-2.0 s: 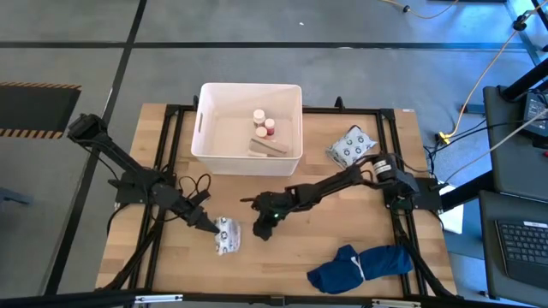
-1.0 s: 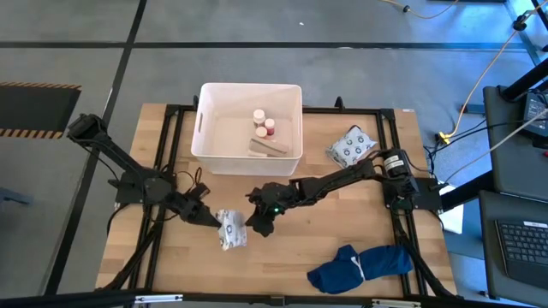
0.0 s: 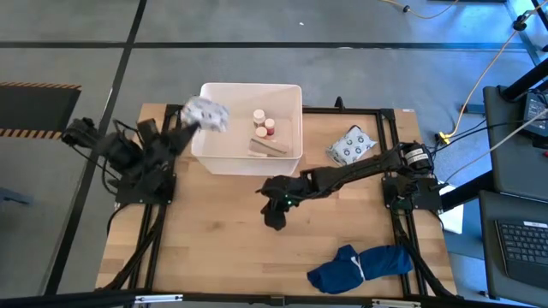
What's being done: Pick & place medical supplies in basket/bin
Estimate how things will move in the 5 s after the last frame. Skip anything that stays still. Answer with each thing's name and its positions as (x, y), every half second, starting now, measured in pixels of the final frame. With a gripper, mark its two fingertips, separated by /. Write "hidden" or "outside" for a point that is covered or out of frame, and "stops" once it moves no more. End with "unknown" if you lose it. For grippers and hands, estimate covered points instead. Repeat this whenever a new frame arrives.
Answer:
small patterned white packet: (205, 115) (206, 93) (231, 91) (242, 95) (243, 97) (242, 95) (240, 98) (239, 104) (238, 110) stops
robot's left gripper: (201, 124)/(200, 125) (201, 95)/(200, 94) (228, 91)/(227, 89) (241, 95)/(241, 93) (242, 98)/(242, 96) (244, 98)/(244, 96) (238, 98)/(239, 96) (237, 105)/(238, 102) (238, 105)/(239, 98) (251, 92)/(250, 86) (248, 118)/(241, 121)
robot's right gripper: (261, 212)/(261, 212) (261, 210)/(261, 210) (261, 215)/(261, 215) (266, 220)/(266, 220) (267, 222)/(267, 222) (267, 221)/(267, 221) (267, 221)/(267, 221) (267, 221)/(267, 221) (267, 221)/(267, 221) (267, 220)/(267, 220) (283, 222)/(283, 222)

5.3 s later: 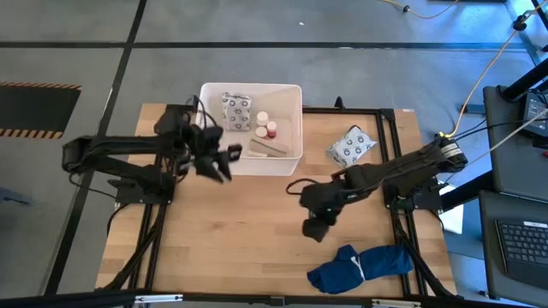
large patterned white packet: (351, 148) (351, 148) (351, 148) (351, 148) (351, 148) (351, 148) (351, 148) (350, 151) (342, 162) (325, 186) (300, 209)
robot's left gripper: (231, 178)/(224, 180) (233, 192)/(230, 194) (233, 180)/(232, 184) (227, 164)/(228, 168) (227, 164)/(227, 168) (227, 164)/(227, 168) (227, 163)/(227, 167) (227, 163)/(228, 167) (227, 163)/(228, 167) (227, 163)/(228, 167) (229, 174)/(229, 178)
robot's right gripper: (309, 235)/(310, 235) (336, 214)/(336, 214) (339, 177)/(339, 177) (349, 141)/(350, 141) (342, 136)/(343, 136) (334, 137)/(346, 132) (341, 140)/(355, 137) (343, 146)/(355, 143) (336, 160)/(348, 155) (323, 186)/(332, 179) (299, 213)/(306, 203)

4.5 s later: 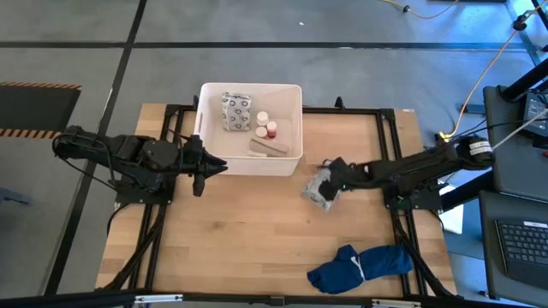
large patterned white packet: (325, 186) (300, 209) (271, 224) (272, 239) (273, 244) (273, 242) (271, 240) (267, 240) (263, 240) (263, 237) (267, 231)
robot's left gripper: (227, 163)/(228, 167) (229, 174)/(229, 178) (242, 203)/(242, 209) (251, 218)/(250, 223) (256, 229)/(253, 232) (259, 228)/(257, 231) (257, 232)/(257, 232) (246, 234)/(246, 234) (240, 240)/(240, 240) (243, 236)/(243, 236) (251, 228)/(251, 228)
robot's right gripper: (323, 186)/(332, 179) (299, 213)/(306, 203) (271, 231)/(276, 220) (278, 247)/(274, 235) (279, 247)/(269, 239) (272, 238)/(266, 226) (286, 243)/(286, 230) (289, 247)/(298, 240) (286, 244)/(294, 242) (286, 233)/(293, 233) (283, 227)/(293, 228)

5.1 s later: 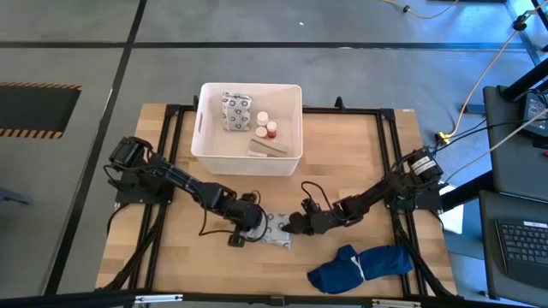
large patterned white packet: (268, 229) (271, 224) (271, 222) (268, 221) (260, 223) (254, 201) (250, 141) (247, 106) (244, 115) (244, 121) (244, 125)
robot's left gripper: (253, 227)/(253, 227) (256, 225)/(256, 225) (257, 224)/(256, 226) (252, 213)/(251, 217) (253, 206)/(252, 213) (238, 185)/(235, 192) (218, 177)/(216, 184) (219, 152)/(220, 160) (218, 122)/(224, 136) (231, 113)/(237, 127) (236, 116)/(241, 131)
robot's right gripper: (282, 226)/(293, 227) (273, 216)/(283, 215) (275, 221)/(281, 220) (274, 224)/(280, 222) (273, 227)/(277, 223) (266, 205)/(268, 196) (263, 135)/(268, 124) (263, 109)/(268, 98) (255, 120)/(257, 109) (251, 126)/(253, 115) (247, 130)/(249, 118)

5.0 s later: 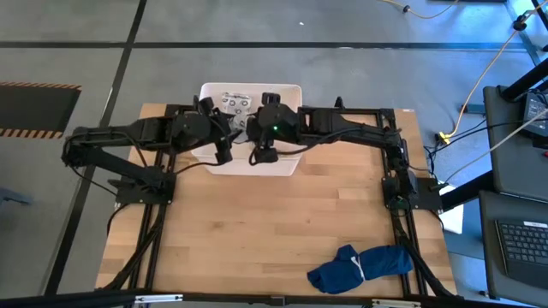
large patterned white packet: (244, 125) (243, 124) (241, 110) (238, 98) (235, 101) (237, 106) (240, 110) (243, 110) (249, 118) (240, 120) (238, 123)
robot's left gripper: (236, 116)/(241, 131) (238, 121)/(241, 130) (236, 115)/(239, 122) (226, 97)/(230, 104) (225, 106)/(229, 110) (227, 110)/(232, 113) (230, 112)/(234, 116) (234, 110)/(238, 114) (241, 117)/(245, 121) (233, 116)/(238, 119) (229, 112)/(237, 116)
robot's right gripper: (247, 130)/(249, 118) (246, 131)/(248, 117) (254, 120)/(262, 98) (266, 115)/(278, 93) (268, 122)/(279, 99) (269, 122)/(280, 100) stops

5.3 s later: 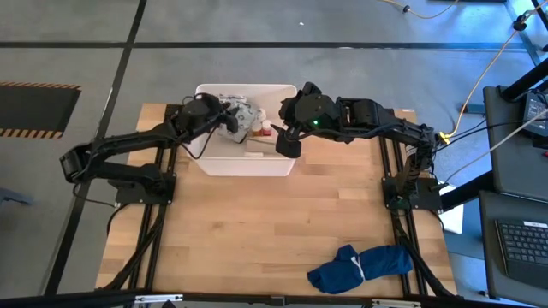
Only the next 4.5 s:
robot's left gripper: (231, 105)/(239, 109) (230, 93)/(233, 101) (195, 117)/(195, 124) (189, 129)/(189, 134) (201, 144)/(201, 149) (204, 149)/(203, 153) (208, 168)/(206, 172) (209, 181)/(207, 187) (211, 192)/(208, 197) (215, 196)/(212, 201)
robot's right gripper: (271, 125)/(282, 103) (278, 138)/(289, 119) (288, 164)/(298, 146) (320, 175)/(322, 156) (342, 168)/(341, 151) (356, 161)/(355, 145) (362, 159)/(360, 145) (360, 153)/(361, 142) (361, 148)/(363, 138) (362, 147)/(364, 136)

